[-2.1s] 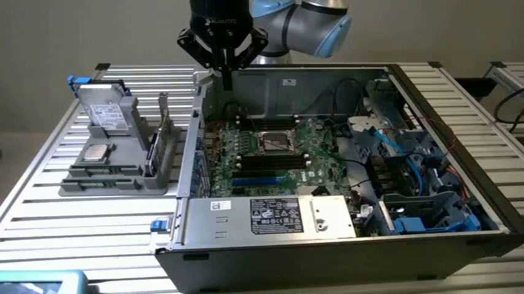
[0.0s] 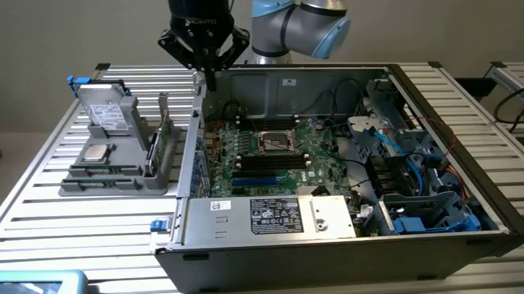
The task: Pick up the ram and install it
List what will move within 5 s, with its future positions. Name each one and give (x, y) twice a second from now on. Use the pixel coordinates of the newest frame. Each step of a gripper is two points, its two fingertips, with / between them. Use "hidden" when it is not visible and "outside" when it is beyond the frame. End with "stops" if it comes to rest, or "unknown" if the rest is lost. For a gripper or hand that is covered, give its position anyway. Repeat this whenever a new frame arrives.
gripper: (214, 88)/(214, 88) (201, 88)/(201, 88) (189, 88)/(189, 88) (175, 89)/(174, 89) (161, 89)/(160, 89) (146, 89)/(146, 89) (136, 90)/(135, 90) (126, 93)/(126, 93) (117, 96)/(117, 96) (115, 98)/(114, 98) (113, 101)/(113, 101)

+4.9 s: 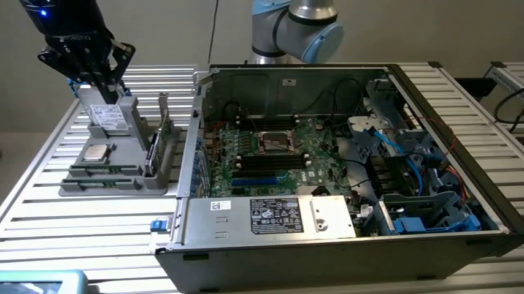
gripper: (114, 101)/(113, 101) (112, 103)/(111, 103) (109, 105)/(109, 105) (107, 107)/(106, 107) (104, 109)/(103, 109) (96, 112)/(96, 112) (87, 115)/(86, 115) (81, 119)/(81, 119) (83, 123)/(83, 123) (86, 127)/(85, 127) (86, 127)/(86, 127)

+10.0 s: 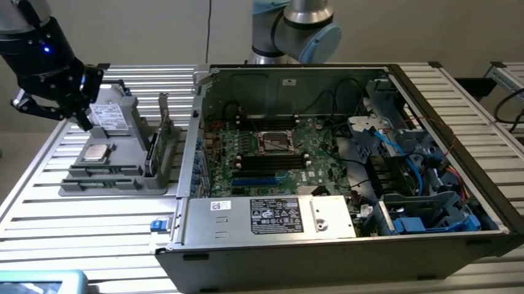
gripper: (86, 128)/(86, 128) (86, 128)/(86, 128) (86, 128)/(86, 129) (86, 129)/(86, 129) (86, 129)/(86, 129) (86, 129)/(86, 129) (86, 129)/(86, 130) (86, 130)/(86, 130) (87, 128)/(85, 131) (86, 127)/(79, 138) (86, 130)/(79, 141)

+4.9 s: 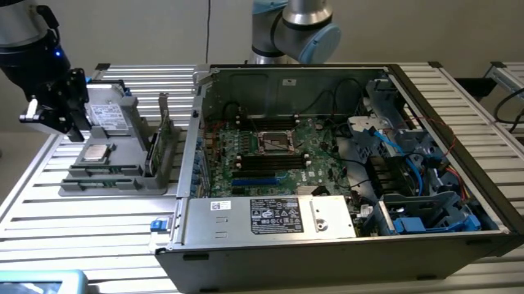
gripper: (85, 130)/(79, 141) (87, 134)/(80, 145) (89, 141)/(82, 152) (90, 145)/(84, 156) (92, 148)/(86, 159) (94, 152)/(89, 163) (94, 157)/(88, 168) (95, 161)/(90, 172) (97, 164)/(92, 175) (100, 166)/(95, 178) (102, 169)/(97, 180)

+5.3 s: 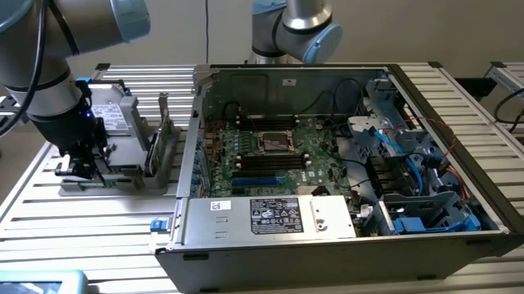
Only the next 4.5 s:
green RAM stick: (98, 184) (98, 184) (98, 184) (98, 184) (98, 184) (98, 184) (98, 184) (98, 182) (94, 175) (89, 167)
gripper: (103, 171)/(99, 182) (105, 173)/(101, 184) (107, 176)/(102, 187) (108, 176)/(103, 187) (109, 175)/(105, 186) (109, 176)/(105, 187) (109, 177)/(105, 187) (106, 180)/(105, 181) (102, 173)/(101, 174) (97, 166)/(97, 167)

